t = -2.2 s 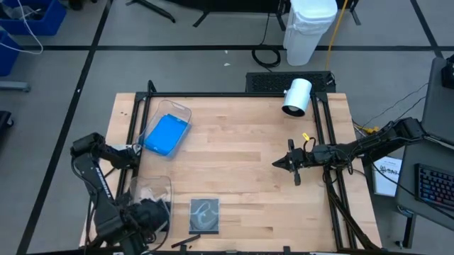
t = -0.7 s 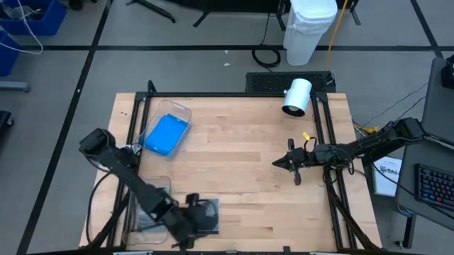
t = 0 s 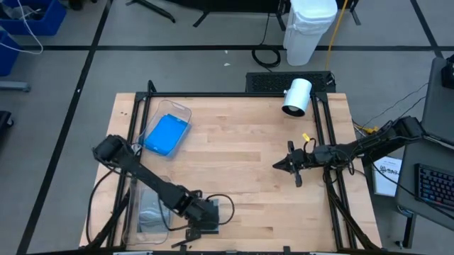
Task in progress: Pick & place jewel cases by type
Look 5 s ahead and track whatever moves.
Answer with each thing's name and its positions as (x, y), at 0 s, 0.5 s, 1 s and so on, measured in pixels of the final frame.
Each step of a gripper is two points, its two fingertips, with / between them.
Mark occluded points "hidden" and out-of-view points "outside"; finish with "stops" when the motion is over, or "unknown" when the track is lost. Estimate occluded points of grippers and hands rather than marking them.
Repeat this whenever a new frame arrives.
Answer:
grey-blue jewel case: (204, 216) (210, 209) (214, 198) (216, 190) (213, 197) (212, 199) (220, 197) (227, 196) (229, 196) (228, 195) (228, 187)
robot's left gripper: (203, 218)/(203, 223) (214, 198)/(215, 203) (236, 167)/(237, 171) (213, 206)/(212, 211) (200, 213)/(200, 218) (191, 200)/(192, 204) (188, 204)/(189, 209) (228, 215)/(228, 220) (222, 207)/(221, 212) (217, 195)/(218, 200) (213, 181)/(215, 185)

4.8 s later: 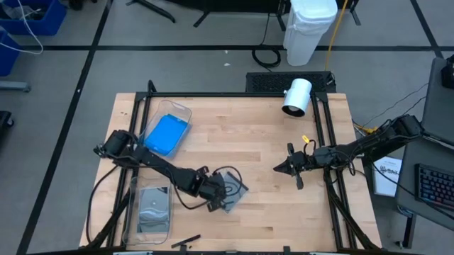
grey-blue jewel case: (228, 192) (228, 176) (230, 165) (229, 164) (229, 164) (231, 164) (233, 167) (234, 170) (235, 173) (239, 185) (236, 177)
robot's left gripper: (213, 188)/(215, 192) (217, 167)/(219, 171) (231, 157)/(232, 161) (216, 168)/(216, 168) (210, 167)/(210, 167) (211, 161)/(213, 165) (218, 161)/(219, 163) (221, 162)/(221, 163) (221, 162)/(221, 163) (228, 175)/(229, 176) (228, 175)/(229, 176)
robot's right gripper: (275, 169)/(275, 169) (275, 169)/(275, 169) (275, 169)/(275, 169) (274, 169)/(274, 169) (258, 171)/(258, 171) (251, 167)/(251, 161) (242, 173)/(241, 165) (241, 174)/(240, 166) (242, 177)/(241, 169) (247, 192)/(245, 184) (245, 167)/(245, 159)

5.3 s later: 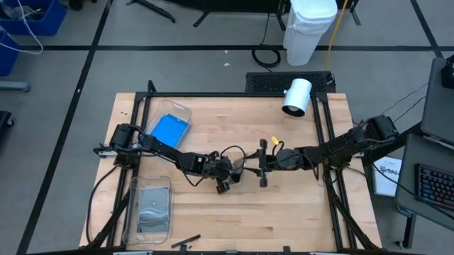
grey-blue jewel case: (233, 172) (235, 172) (248, 172) (261, 173) (268, 172) (268, 172) (268, 173) (268, 175) (265, 177) (259, 179) (260, 180)
robot's left gripper: (229, 175)/(229, 177) (229, 175)/(229, 176) (229, 175)/(229, 176) (230, 175)/(230, 177) (230, 177)/(230, 178) (236, 173)/(236, 175) (245, 176)/(245, 179) (255, 179)/(254, 181) (259, 185)/(258, 187) (262, 180)/(261, 183) (235, 182)/(235, 185)
robot's right gripper: (244, 166)/(244, 158) (243, 169)/(243, 158) (240, 159)/(241, 148) (231, 169)/(230, 159) (245, 174)/(244, 164) (281, 180)/(282, 171) (289, 187)/(291, 178) (288, 176)/(291, 168) (287, 180)/(291, 172) (278, 181)/(281, 172) (278, 180)/(281, 172)

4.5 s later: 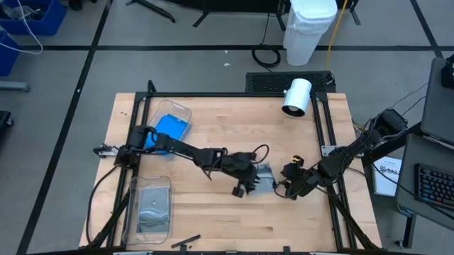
grey-blue jewel case: (259, 179) (260, 180) (260, 181) (260, 181) (263, 177) (264, 175) stops
robot's left gripper: (262, 180)/(261, 183) (235, 182)/(235, 185) (239, 177)/(241, 189) (242, 177)/(244, 188) (257, 169)/(257, 181) (257, 166)/(257, 178) (264, 167)/(262, 179) (265, 167)/(264, 178) (267, 162)/(266, 173) (269, 164)/(265, 173) (269, 165)/(263, 170)

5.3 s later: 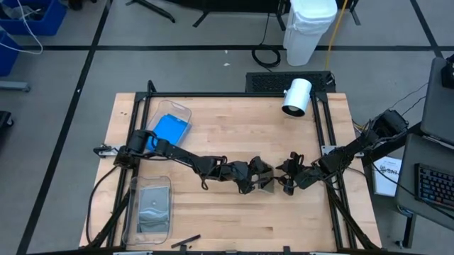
grey-blue jewel case: (265, 176) (264, 177) (260, 180) (261, 184) (261, 190) (260, 192) (259, 194) (258, 193) stops
robot's left gripper: (269, 166)/(262, 170) (263, 167)/(258, 170) (254, 172)/(253, 173) (249, 180)/(248, 182) (251, 192)/(251, 193) (250, 191)/(250, 193) (249, 194)/(249, 196) (247, 194)/(247, 195) (245, 192)/(245, 193) stops
robot's right gripper: (274, 176)/(276, 168) (274, 176)/(276, 168) (273, 176)/(275, 168) (275, 162)/(278, 153) (281, 158)/(285, 151) (280, 156)/(284, 150) (277, 157)/(281, 149) (275, 157)/(278, 148) (273, 163)/(273, 154) (279, 159)/(279, 151) (283, 159)/(283, 151)

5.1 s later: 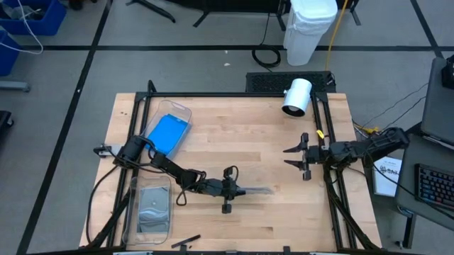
grey-blue jewel case: (256, 191) (256, 191) (256, 191) (256, 189) (256, 188) (256, 187) (266, 178) (272, 194) (255, 227) (248, 209) (257, 156)
robot's left gripper: (243, 193)/(243, 195) (243, 193)/(243, 195) (243, 193)/(243, 194) (244, 190)/(244, 192) (245, 190)/(244, 191) (247, 188)/(247, 189) (256, 179)/(256, 180) (269, 188)/(268, 189) (250, 227)/(248, 228) (260, 212)/(259, 213) (250, 153)/(250, 154)
robot's right gripper: (284, 159)/(284, 151) (289, 167)/(287, 158) stops

